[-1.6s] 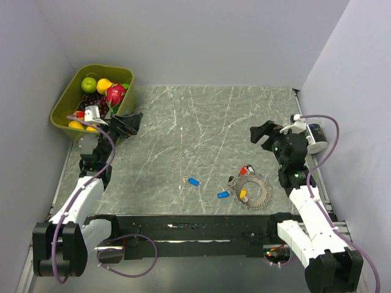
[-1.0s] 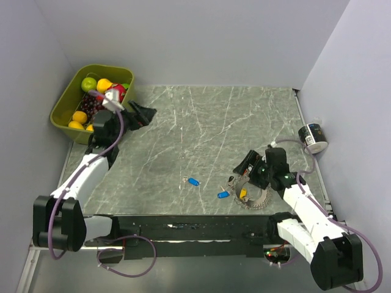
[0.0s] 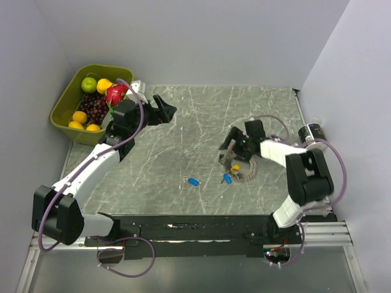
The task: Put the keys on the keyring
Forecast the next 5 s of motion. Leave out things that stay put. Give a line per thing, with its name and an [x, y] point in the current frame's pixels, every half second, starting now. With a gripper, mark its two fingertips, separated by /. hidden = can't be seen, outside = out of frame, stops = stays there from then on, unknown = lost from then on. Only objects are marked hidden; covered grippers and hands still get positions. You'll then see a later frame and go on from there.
metal keyring disc with tagged keys: [239, 164] [236, 160] [233, 156] [226, 155] [207, 153] [206, 152] [203, 150] [202, 146] [202, 146] [202, 148] [204, 152]
robot's left gripper: [158, 110]/[175, 108] [171, 127]/[186, 126] [203, 138]/[217, 138] [199, 148]/[213, 147] [176, 148]/[192, 145] [179, 150]/[195, 146] [188, 147]/[197, 145] [183, 158]/[192, 157] [173, 142]/[191, 140] [184, 141]/[192, 140] [186, 155]/[191, 155]
robot's right gripper: [220, 148]/[234, 157] [216, 145]/[232, 150] [243, 154]/[259, 162] [232, 148]/[246, 156] [214, 144]/[228, 151] [217, 154]/[228, 159] [207, 149]/[217, 153] [208, 146]/[219, 150] [210, 144]/[222, 147] [208, 148]/[219, 152] [207, 148]/[219, 151]

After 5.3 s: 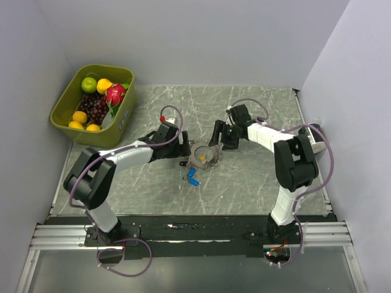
robot's left gripper: [172, 155]/[190, 153] [173, 147]/[191, 145] [170, 145]/[186, 144] [171, 149]/[188, 147] [172, 151]/[189, 150] [172, 150]/[189, 149] [172, 149]/[189, 149] [173, 151]/[189, 150] [176, 152]/[192, 152] [182, 151]/[194, 151] [183, 152]/[195, 152]
robot's right gripper: [209, 145]/[222, 149] [207, 150]/[224, 150] [203, 153]/[215, 152] [200, 160]/[206, 158] [202, 165]/[207, 164] [203, 167]/[203, 167] [205, 168]/[205, 168] [204, 159]/[211, 157] [211, 157]/[218, 156] [209, 157]/[215, 156] [205, 164]/[211, 162]

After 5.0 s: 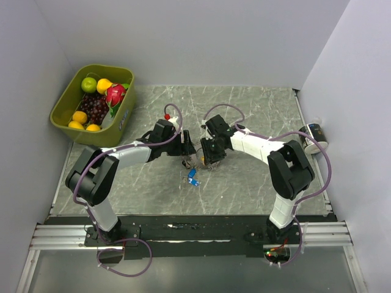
metal keyring disc with tagged keys: [204, 156] [204, 156] [204, 156] [204, 156] [204, 156] [204, 156] [204, 155] [207, 152] [209, 152] [215, 154] [211, 160]
robot's left gripper: [183, 152]/[195, 152] [182, 153]/[195, 153] [182, 153]/[195, 153] [183, 154]/[196, 153] [190, 156]/[201, 156] [192, 152]/[203, 152] [192, 151]/[203, 152] [191, 152]/[203, 152] [188, 149]/[200, 150] [185, 146]/[197, 147] [185, 146]/[196, 148]
robot's right gripper: [205, 164]/[211, 162] [206, 167]/[209, 166] [206, 168]/[209, 167] [207, 170]/[213, 170] [207, 169]/[209, 170] [207, 171]/[209, 172] [208, 171]/[208, 171] [216, 166]/[216, 166] [220, 156]/[220, 156] [223, 147]/[223, 147] [218, 156]/[218, 156]

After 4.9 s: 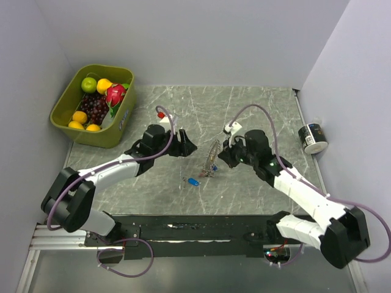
metal keyring disc with tagged keys: [211, 159] [207, 163] [207, 163] [206, 163] [206, 164] [206, 166] [208, 173] [220, 158] [224, 158] [204, 166] [201, 172]
key with blue tag: [192, 181] [192, 181] [192, 181] [192, 181] [192, 181] [192, 181] [192, 181] [192, 181] [192, 182] [188, 184] [183, 188]
robot's left gripper: [185, 146]/[196, 147] [194, 143]/[203, 148] [201, 147]/[206, 155] [207, 156]/[208, 162] [210, 156]/[210, 158] [211, 159]/[211, 159] [207, 162]/[207, 162] [216, 159]/[216, 159] [214, 163]/[214, 163] [214, 153]/[214, 153] [213, 163]/[213, 163]
robot's right gripper: [218, 155]/[218, 155] [215, 158]/[215, 158] [215, 159]/[215, 159] [215, 158]/[215, 158] [215, 159]/[215, 159] [216, 157]/[217, 157] [218, 153]/[227, 139] [218, 156]/[227, 145] [222, 156]/[233, 147] [221, 157]/[230, 148] [222, 160]/[228, 153]

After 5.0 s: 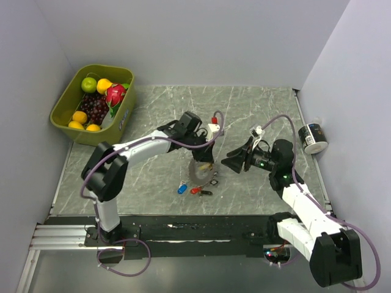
metal keyring disc with tagged keys: [201, 173] [219, 172] [215, 172] [219, 172] [218, 174] [216, 172] [216, 172] [218, 170] [218, 166] [215, 159] [216, 159]
robot's left gripper: [214, 162]/[214, 162] [217, 160]/[217, 160] [218, 162]/[218, 162] [220, 163]/[220, 163] [219, 163]/[219, 163] [217, 159]/[217, 162] [201, 145]/[201, 153] [201, 135]/[203, 149] [181, 120]/[197, 129] [196, 130]/[202, 140] [214, 140]/[215, 148]
robot's right gripper: [222, 160]/[227, 154] [220, 162]/[222, 157] [220, 162]/[222, 157] [220, 162]/[222, 158] [220, 160]/[220, 160] [221, 160]/[221, 160] [221, 160]/[221, 160] [221, 158]/[221, 158] [221, 153]/[221, 153] [219, 146]/[219, 146] [220, 146]/[220, 146]

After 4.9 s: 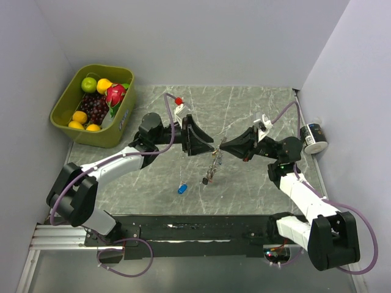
robot's left gripper: [213, 140]/[214, 148] [216, 143]/[216, 149] [218, 147]/[218, 147] [217, 146]/[217, 146] [218, 146]/[218, 149] [217, 147]/[218, 150] [217, 148]/[217, 148] [213, 144]/[215, 151] [212, 142]/[213, 153] [214, 144]/[215, 154] [215, 144]/[216, 151]

